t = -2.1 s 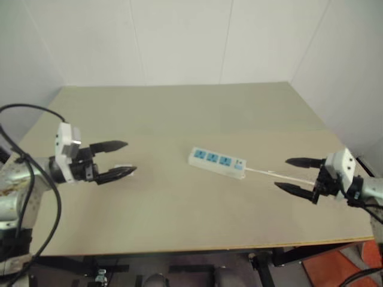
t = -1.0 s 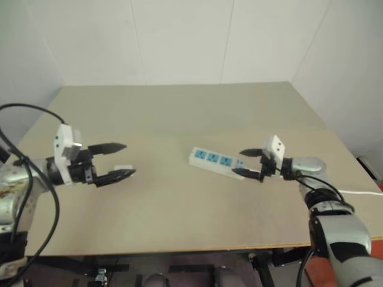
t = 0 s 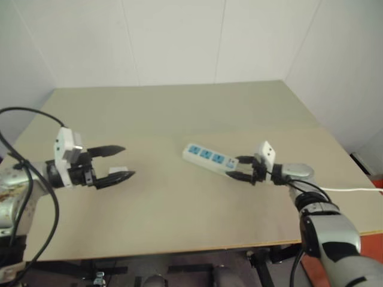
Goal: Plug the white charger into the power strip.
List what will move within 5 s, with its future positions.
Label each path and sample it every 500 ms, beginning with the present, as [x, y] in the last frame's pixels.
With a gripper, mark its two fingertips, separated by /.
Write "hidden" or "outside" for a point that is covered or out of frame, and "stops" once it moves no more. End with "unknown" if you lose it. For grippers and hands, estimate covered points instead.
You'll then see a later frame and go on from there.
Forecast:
white power strip with blue sockets: [210, 160] [202, 183] [196, 188] [196, 188] [196, 188] [196, 187] [196, 186] [195, 186] [191, 185] stops
left gripper: [126, 148]/[136, 172] [133, 147]/[141, 171] [135, 146]/[143, 170] [136, 146]/[143, 170] [138, 145]/[145, 170] [133, 146]/[140, 170] [128, 147]/[135, 170] [120, 145]/[123, 167] [119, 147]/[116, 167] [121, 164]/[114, 184] [127, 167]/[120, 186]
right gripper: [234, 158]/[226, 173] [227, 174]/[223, 195] [221, 178]/[217, 200] [224, 169]/[218, 191] [220, 177]/[216, 198] [219, 178]/[215, 198] [218, 178]/[213, 198] [216, 178]/[212, 197] [212, 176]/[209, 196] [210, 176]/[206, 196] [209, 177]/[205, 197]

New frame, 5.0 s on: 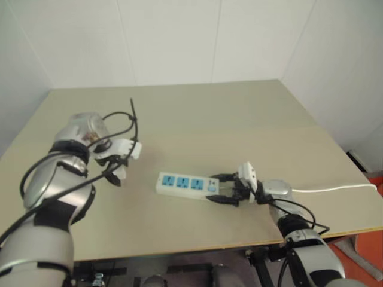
white power strip with blue sockets: [188, 186] [188, 186] [187, 187] [185, 194] [181, 196] [178, 197] [175, 198] [174, 199] stops
white charger: [117, 173] [117, 173] [125, 165] [140, 138] [159, 156] [168, 168] [177, 181] [180, 186] [182, 192] [184, 195] [183, 196]
left gripper: [127, 167]/[120, 186] [126, 172]/[123, 183] [133, 160]/[132, 171] [147, 129]/[151, 139] [166, 144]/[169, 153] [174, 158]/[177, 167] [183, 171]/[186, 181] [186, 176]/[188, 187] [188, 182]/[190, 193] [190, 187]/[193, 197] [189, 188]/[191, 198]
right gripper: [209, 177]/[205, 197] [209, 178]/[205, 197] [209, 179]/[206, 198] [207, 183]/[204, 204] [202, 185]/[200, 207] [200, 186]/[198, 208] [197, 186]/[195, 208] [196, 187]/[194, 209] stops

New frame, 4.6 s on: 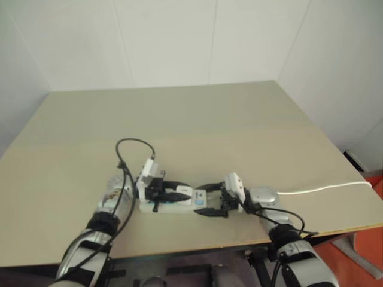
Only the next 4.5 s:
white power strip with blue sockets: [174, 201] [173, 202] [172, 202] [172, 202] [172, 202] [173, 202] [177, 204] [181, 206] stops
white charger: [184, 195] [183, 197] [181, 199] [181, 199] [181, 199] [182, 199] [187, 201] [191, 202] stops
left gripper: [190, 187]/[192, 197] [189, 188]/[191, 199] [187, 190]/[190, 200] [185, 189]/[186, 205] [181, 188]/[181, 210] [171, 192]/[168, 219] [144, 187]/[143, 214] [118, 182]/[118, 209] [108, 179]/[109, 206] [111, 179]/[113, 206]
right gripper: [195, 188]/[193, 210] [194, 189]/[193, 211] [194, 190]/[192, 212] [194, 190]/[192, 212] [194, 190]/[192, 212] [197, 190]/[196, 212] [213, 187]/[215, 213] [229, 184]/[235, 213] [243, 184]/[250, 215] [248, 187]/[255, 217]

